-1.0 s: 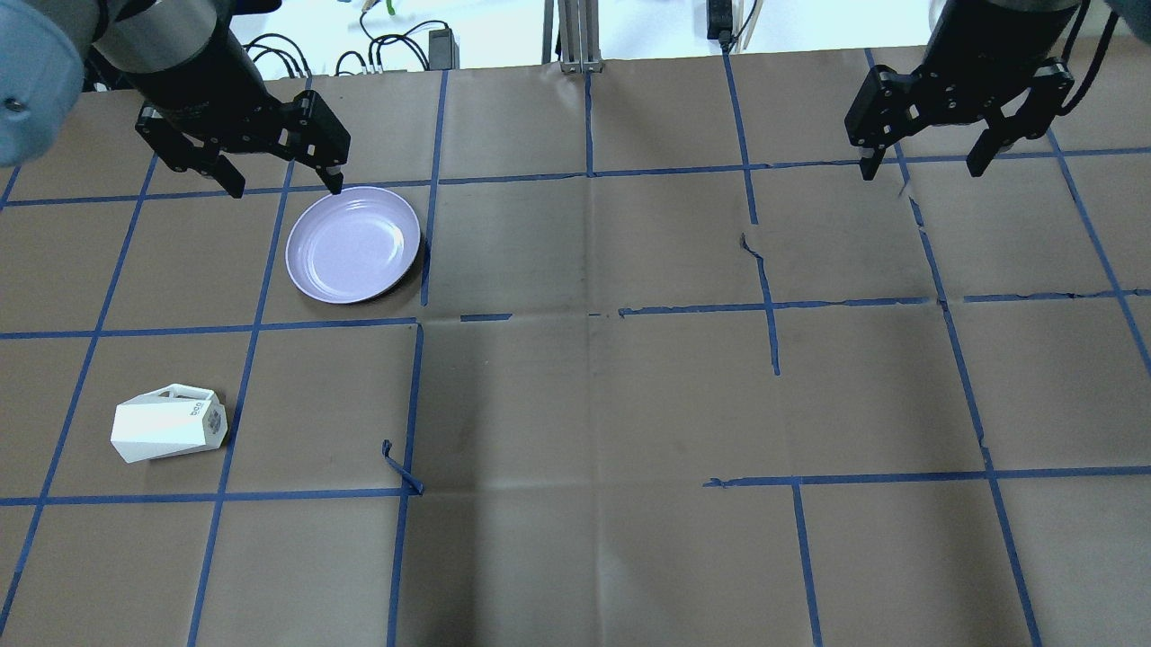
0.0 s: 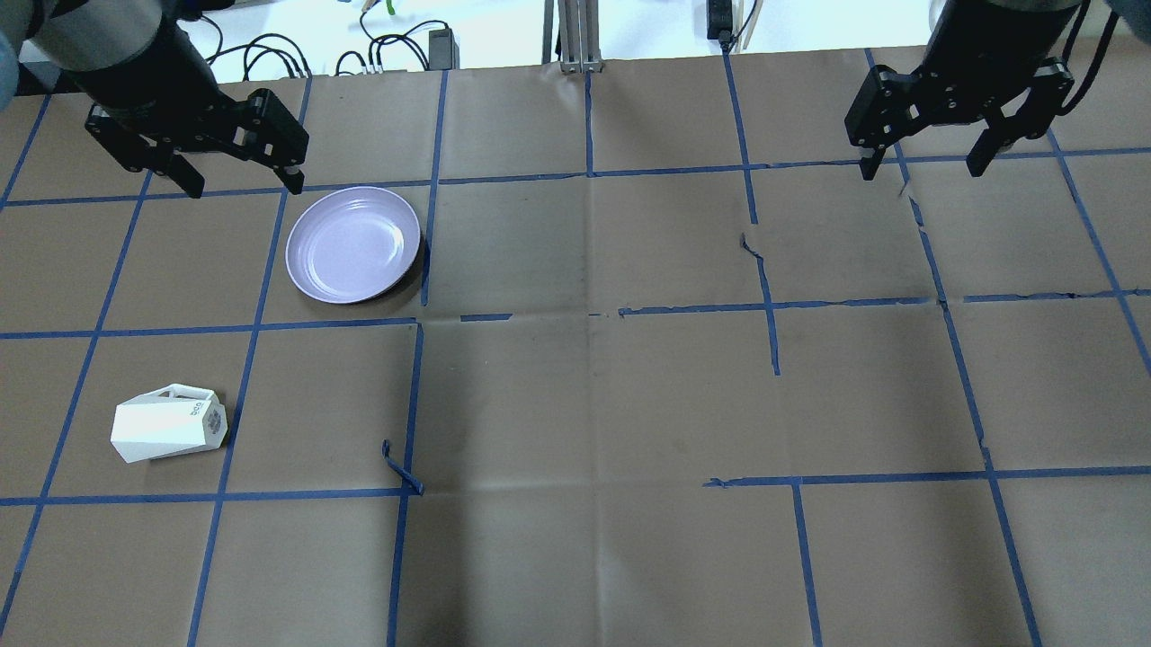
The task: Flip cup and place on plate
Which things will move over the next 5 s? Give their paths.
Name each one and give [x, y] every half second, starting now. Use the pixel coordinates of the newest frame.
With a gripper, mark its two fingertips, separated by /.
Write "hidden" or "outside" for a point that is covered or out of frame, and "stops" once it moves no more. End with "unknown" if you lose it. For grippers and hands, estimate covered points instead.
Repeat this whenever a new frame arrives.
white faceted cup: [169, 424] [169, 424] [169, 424] [169, 424] [169, 424] [169, 423] [170, 422] [170, 420] [167, 410] [167, 377] [182, 323]
robot's left gripper: [204, 190]/[295, 187] [78, 224]/[162, 236] outside outside outside [54, 412]/[51, 401] [120, 421]/[105, 406] [141, 415]/[128, 403] [145, 400]/[143, 398] [130, 369]/[129, 369] [165, 310]/[166, 310]

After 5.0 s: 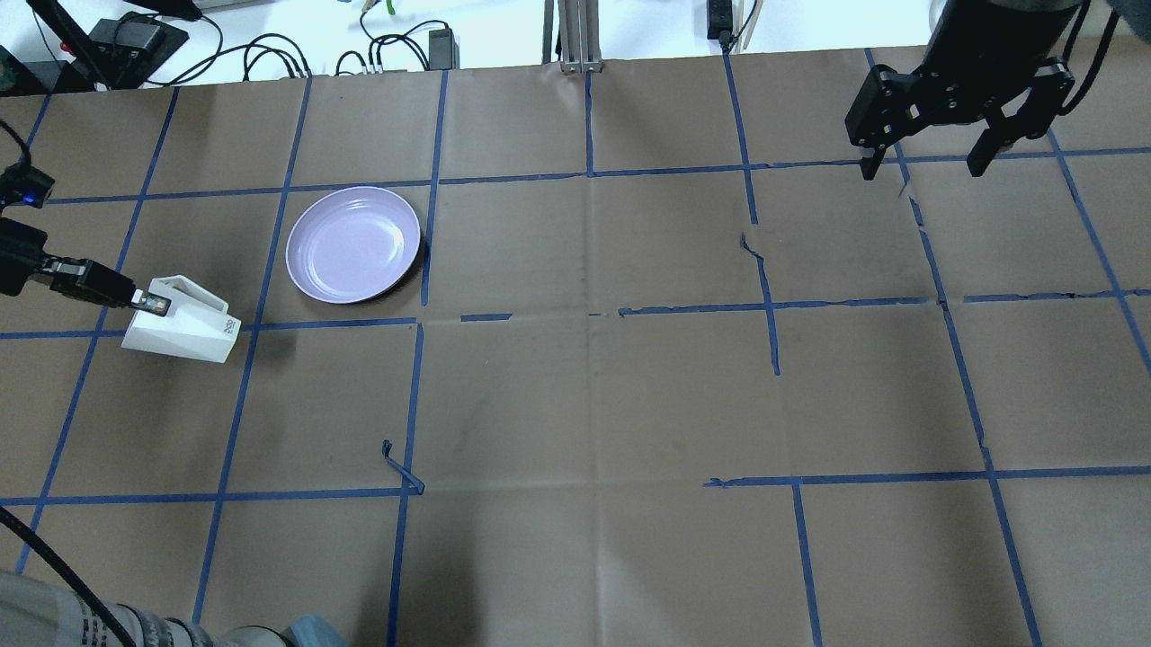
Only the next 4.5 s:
white faceted cup: [182, 323] [241, 273] [303, 245] [322, 244] [334, 251] stops
robot's left gripper: [165, 310]/[166, 310] [259, 251]/[261, 251] [320, 229]/[323, 229] [339, 233]/[342, 234] [351, 239]/[356, 241] [331, 223]/[368, 241] [300, 206]/[362, 220] [284, 184]/[364, 187] [273, 184]/[360, 188] [266, 197]/[355, 201]

